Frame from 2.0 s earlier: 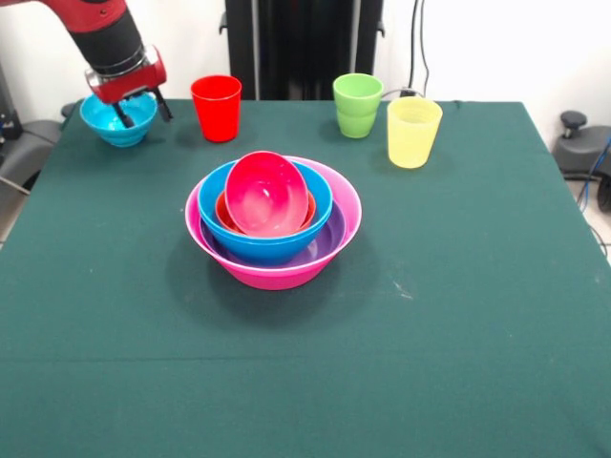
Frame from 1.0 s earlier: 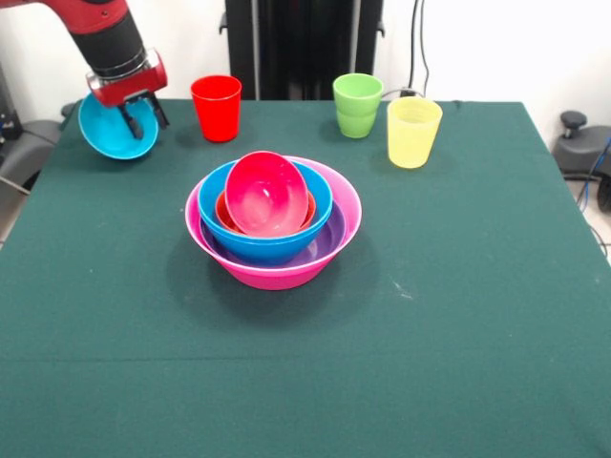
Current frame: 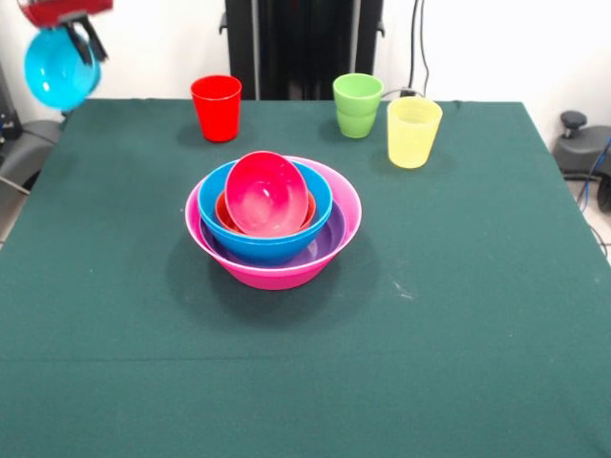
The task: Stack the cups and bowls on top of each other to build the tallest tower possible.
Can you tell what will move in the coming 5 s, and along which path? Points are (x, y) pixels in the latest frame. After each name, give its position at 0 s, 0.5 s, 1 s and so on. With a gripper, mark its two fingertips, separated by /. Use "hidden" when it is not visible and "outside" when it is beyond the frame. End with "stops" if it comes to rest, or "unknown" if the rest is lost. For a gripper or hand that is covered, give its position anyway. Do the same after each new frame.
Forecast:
small light blue bowl: (62, 68) (49, 18) (80, 8) (130, 4) (175, 1) (186, 0) (190, 13) (216, 61) (238, 111) (230, 126) (221, 121)
gripper: (99, 56)/(99, 56) outside outside outside outside outside outside (278, 75)/(278, 75) (288, 121)/(288, 121) (274, 125)/(274, 125) (265, 118)/(265, 118)

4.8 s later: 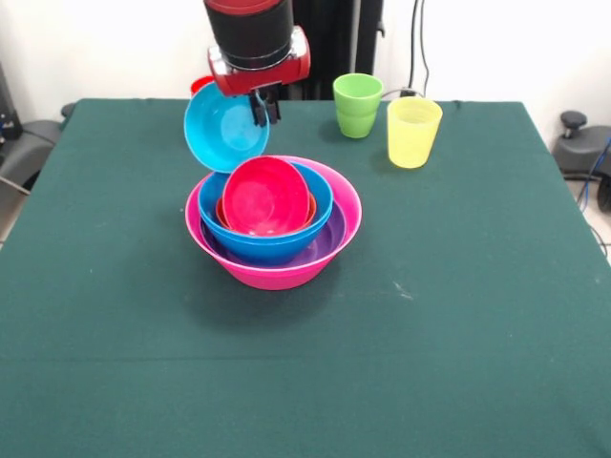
small light blue bowl: (226, 126) (215, 115) (191, 66) (180, 41) (224, 103) (222, 123) (202, 113) (193, 107) (200, 113) (225, 114) (233, 117)
gripper: (272, 123)/(272, 123) (261, 111)/(261, 111) (233, 51)/(233, 51) (233, 41)/(233, 41) (274, 120)/(274, 120) (271, 129)/(271, 129) (254, 117)/(254, 117) (242, 110)/(242, 110) (251, 116)/(251, 116) (278, 119)/(278, 119) (283, 115)/(283, 115)

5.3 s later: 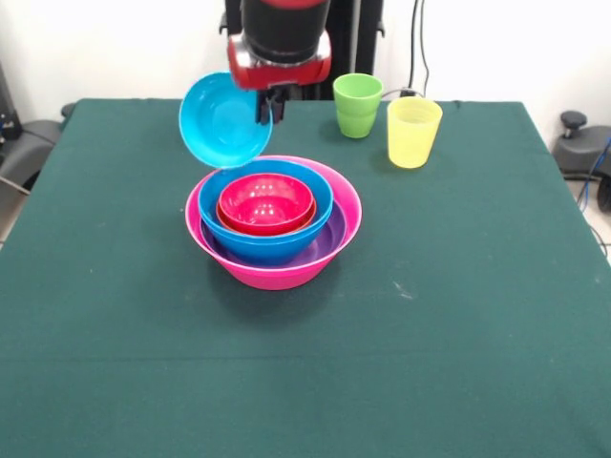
small light blue bowl: (225, 120) (223, 149) (228, 157) (224, 157) (230, 161) (228, 162) (250, 177) (267, 188) stops
gripper: (274, 122)/(274, 122) (270, 166)/(270, 166) (275, 173)/(275, 173) (268, 169)/(268, 169) (276, 163)/(242, 166) (272, 160)/(239, 161) (281, 116)/(246, 117) (303, 13)/(263, 14) outside (176, 12)/(137, 10) (101, 67)/(68, 64)

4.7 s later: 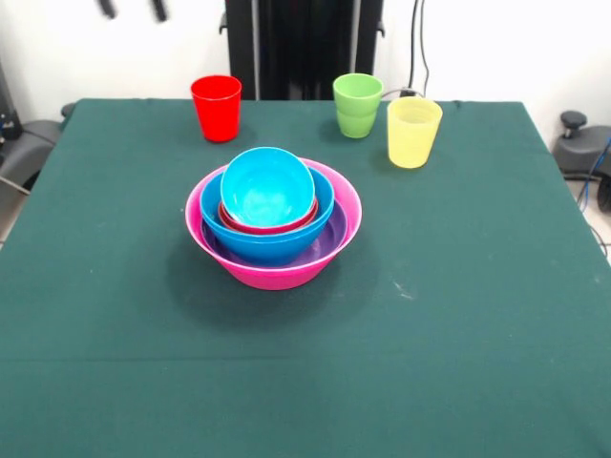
gripper: (153, 25)/(115, 21) (101, 71)/(69, 68) (134, 75)/(104, 77) (165, 67)/(133, 71) (174, 51)/(141, 55) (182, 46)/(149, 51) (193, 43)/(161, 48) (202, 41)/(170, 47) (188, 48)/(188, 48) stops

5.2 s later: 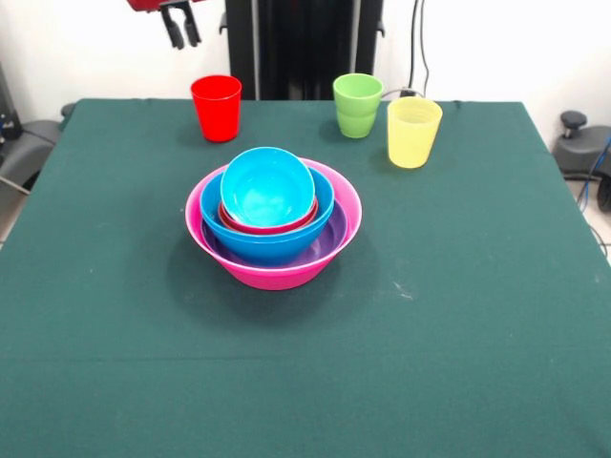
gripper: (191, 47)/(191, 47) (208, 44)/(175, 50) (207, 47)/(174, 53) (204, 67)/(172, 72) (206, 76)/(174, 82) (205, 84)/(173, 90) (212, 99)/(182, 105) (228, 106)/(199, 113) (242, 107)/(215, 115) (242, 101)/(215, 108) (243, 45)/(213, 52)

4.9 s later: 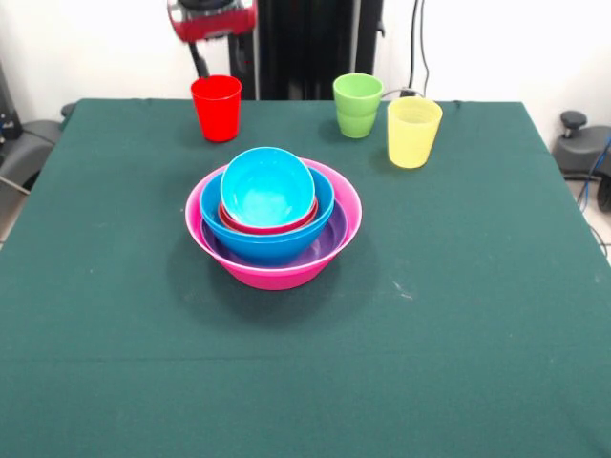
gripper: (242, 85)/(214, 92) (242, 13)/(210, 20) (233, 7)/(199, 13) (229, 23)/(196, 29) (198, 17)/(166, 21) (199, 26)/(169, 30) (211, 54)/(183, 60) (230, 73)/(204, 81) (238, 77)/(213, 85) (241, 79)/(217, 88) (256, 97)/(234, 106)

